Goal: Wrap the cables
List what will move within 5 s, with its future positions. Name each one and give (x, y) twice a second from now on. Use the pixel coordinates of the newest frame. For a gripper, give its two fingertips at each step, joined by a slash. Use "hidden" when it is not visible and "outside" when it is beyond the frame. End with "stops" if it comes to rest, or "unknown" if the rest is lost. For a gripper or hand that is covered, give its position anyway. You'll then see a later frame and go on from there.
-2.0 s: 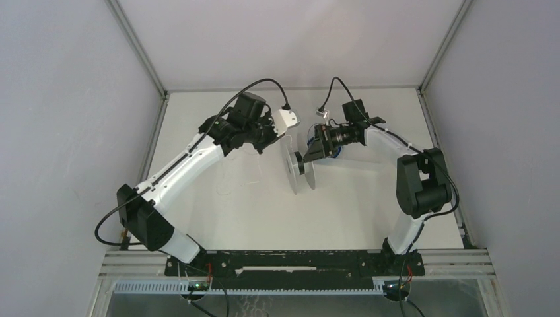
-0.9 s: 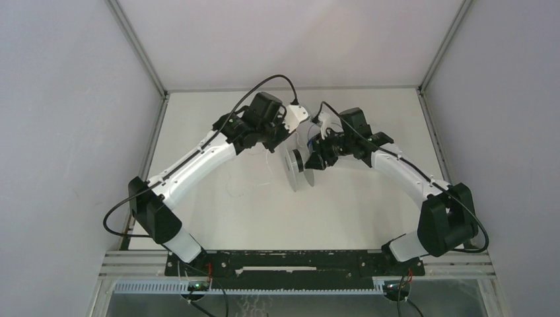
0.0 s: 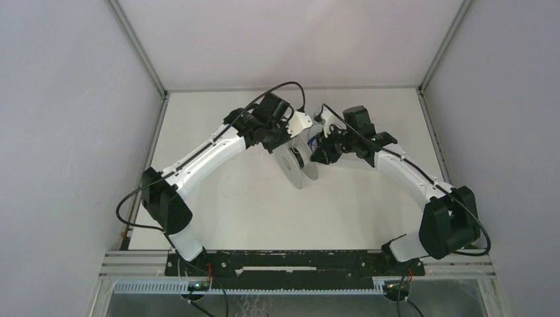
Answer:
white spool with black hub: (296, 158) (297, 158) (297, 158) (297, 159) (297, 160) (298, 161) (299, 163) (300, 164) (303, 167) stops
robot's left gripper: (278, 143)/(278, 143) (279, 142)/(279, 142) (285, 142)/(285, 142) (286, 140)/(286, 140) (289, 136)/(289, 136) (293, 144)/(293, 144) (296, 145)/(296, 145) (296, 146)/(296, 146) (297, 148)/(297, 148) stops

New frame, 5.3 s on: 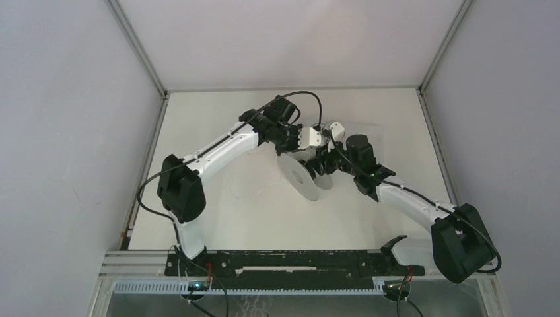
white spool with black hub: (305, 171) (306, 171) (308, 171) (308, 170) (309, 167) (311, 169) (316, 162) (324, 146) (332, 133) (339, 118) (343, 108)
thin red and white cable: (259, 174) (259, 173) (259, 172) (258, 168) (257, 161) (256, 159) (242, 155) (256, 152) (263, 146) (271, 145) (281, 158)
robot's left gripper: (297, 152)/(297, 152) (300, 152)/(300, 152) (302, 154)/(302, 154) (301, 151)/(301, 152) (295, 130)/(296, 137) (284, 121)/(287, 136) (266, 128)/(270, 149) (266, 156)/(269, 177) (267, 169)/(267, 169) (270, 161)/(270, 161) (291, 177)/(291, 177)
robot's right gripper: (307, 162)/(315, 155) (308, 160)/(315, 154) (311, 156)/(313, 155) (312, 155)/(312, 155) (312, 150)/(312, 150) (313, 152)/(313, 152) (320, 144)/(320, 144) (332, 122)/(332, 122) (341, 115)/(341, 115) (351, 98)/(351, 98) (358, 93)/(358, 93)

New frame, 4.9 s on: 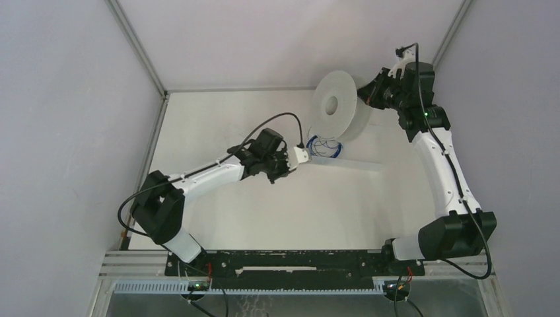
white spool with black hub: (344, 107) (335, 114) (325, 122) (315, 133) (312, 140) (314, 142) stops
thin red and white cable: (282, 158) (278, 160) (272, 161) (258, 154) (254, 154) (255, 154) (260, 156) stops
robot's left gripper: (287, 175)/(287, 175) (303, 177)/(303, 177) (302, 165)/(302, 165) (295, 146)/(295, 146) (292, 144)/(292, 144) (289, 147)/(289, 147) (290, 151)/(291, 153) (293, 152)/(294, 153) (294, 155)/(294, 155) (289, 157)/(289, 157) (280, 149)/(283, 160)
robot's right gripper: (359, 92)/(359, 92) (344, 97)/(344, 97) (331, 105)/(331, 105) (318, 114)/(318, 114) (313, 123)/(313, 123) (317, 122)/(317, 122) stops

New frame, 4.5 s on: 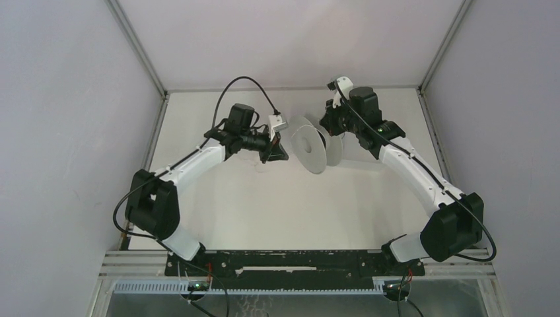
white spool with black hub: (317, 143) (316, 144) (315, 144) (316, 143) (315, 146) (315, 147) (317, 148) (315, 150) (314, 154) (313, 153) (315, 145)
robot's left gripper: (288, 158)/(288, 158) (280, 148)/(283, 160) (285, 148)/(287, 156) (286, 160)/(286, 160) (293, 137)/(293, 137) (281, 139)/(281, 139) (276, 127)/(276, 127) (276, 115)/(276, 115) (272, 116)/(272, 116) (269, 128)/(269, 128) (267, 138)/(267, 138)
robot's right gripper: (321, 122)/(321, 122) (320, 123)/(320, 123) (319, 124)/(319, 124) (321, 123)/(321, 123) (317, 125)/(317, 125) (322, 123)/(322, 123) (322, 126)/(322, 126) (319, 131)/(319, 131) (316, 133)/(316, 133) (318, 131)/(318, 131) (322, 127)/(322, 127)

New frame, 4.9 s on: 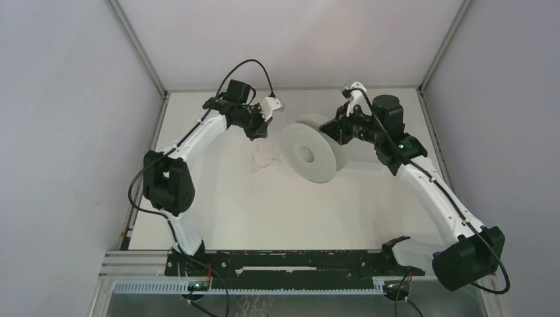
white spool with black hub: (314, 148) (320, 135) (326, 123) (332, 119) (337, 124) (338, 126) (334, 124) (329, 123) (329, 124) (330, 126) (326, 130)
thin red and white cable: (267, 153) (268, 157) (270, 161) (275, 170) (280, 171) (283, 169) (283, 167) (283, 165) (284, 162) stops
robot's left gripper: (267, 136)/(267, 136) (266, 148)/(266, 148) (272, 152)/(272, 152) (292, 163)/(292, 163) (318, 174)/(318, 174) (329, 161)/(329, 161) (329, 154)/(329, 154) (327, 145)/(327, 145) (324, 137)/(324, 137) (326, 133)/(326, 133) (320, 127)/(320, 127)
robot's right gripper: (321, 127)/(321, 127) (328, 115)/(328, 115) (338, 107)/(338, 107) (349, 103)/(349, 103) (354, 110)/(354, 110) (349, 111)/(349, 111) (345, 111)/(345, 111) (341, 108)/(341, 108) (339, 103)/(339, 103) (341, 110)/(341, 110) (329, 115)/(329, 115)

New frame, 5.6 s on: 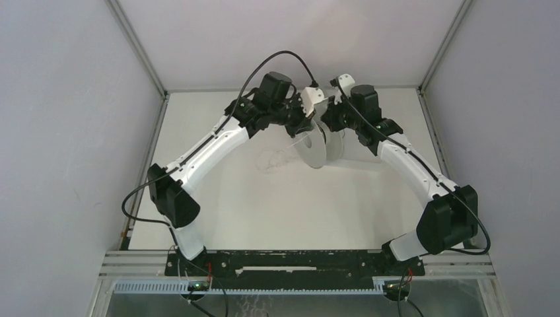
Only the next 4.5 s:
white spool with black hub: (318, 137) (316, 139) (324, 134) (332, 132) (336, 133) (336, 133) (339, 132) (336, 133) (325, 139) (309, 149)
thin red and white cable: (279, 158) (290, 176) (295, 180) (301, 182) (305, 182) (306, 182) (306, 183) (301, 178) (285, 169) (280, 170)
robot's left gripper: (312, 127)/(312, 127) (298, 130)/(299, 132) (288, 154)/(292, 164) (310, 179)/(312, 191) (318, 174)/(324, 186) (324, 180)/(330, 192) (327, 190)/(327, 190) (318, 192)/(318, 192) (312, 144)/(312, 144) (292, 125)/(292, 125)
robot's right gripper: (321, 118)/(321, 118) (321, 120)/(321, 120) (333, 116)/(333, 116) (345, 115)/(345, 115) (347, 117)/(347, 117) (346, 117)/(346, 117) (347, 116)/(347, 116) (345, 117)/(345, 117) (329, 122)/(329, 122) (309, 131)/(309, 131)

